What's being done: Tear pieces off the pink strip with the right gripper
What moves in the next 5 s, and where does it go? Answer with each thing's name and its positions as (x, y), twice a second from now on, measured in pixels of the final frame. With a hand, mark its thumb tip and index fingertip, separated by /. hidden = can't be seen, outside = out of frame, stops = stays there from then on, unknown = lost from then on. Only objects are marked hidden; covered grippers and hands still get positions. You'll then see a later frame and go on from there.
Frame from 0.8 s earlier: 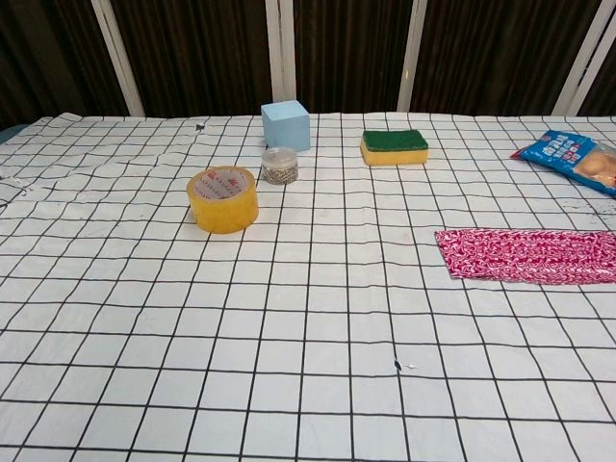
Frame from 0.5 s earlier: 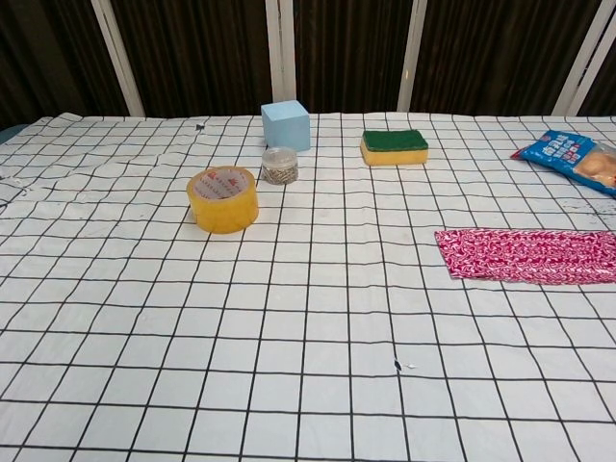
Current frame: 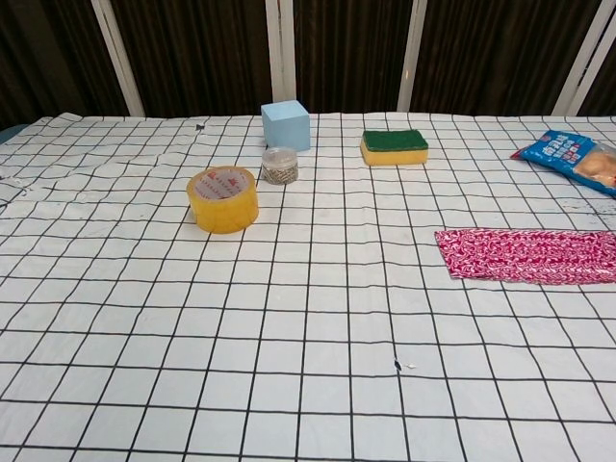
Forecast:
pink patterned card: (464, 254) (464, 254) (464, 254) (464, 254) (464, 254) (464, 254) (464, 254) (464, 254) (465, 255) (464, 266) (470, 286)
right robot hand: outside outside (614, 166)/(585, 119) (594, 203)/(547, 171) (558, 234)/(500, 217) (517, 238)/(465, 223) (504, 248)/(455, 238) (494, 257)/(449, 250) (498, 262)/(454, 256) (496, 275)/(450, 267) (506, 294)/(456, 285)

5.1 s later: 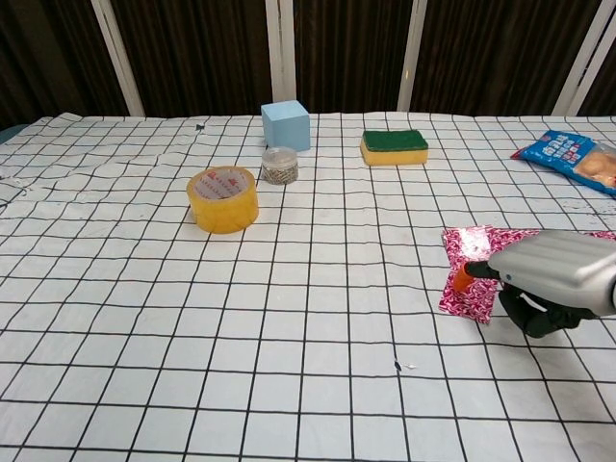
pink patterned card: (472, 291) (483, 318) (484, 321) stops
pink patterned card: (470, 254) (470, 254) (470, 254) (470, 254) (470, 254) (469, 255) (456, 259) (437, 262) (429, 263) stops
right robot hand: (509, 298)/(458, 289) (526, 318)/(471, 309) (525, 300)/(467, 289) (516, 272)/(466, 264) (507, 258)/(462, 251) (499, 262)/(456, 257) (482, 267)/(441, 262) (457, 266)/(416, 261) (436, 258)/(395, 251) (477, 146)/(447, 95) outside

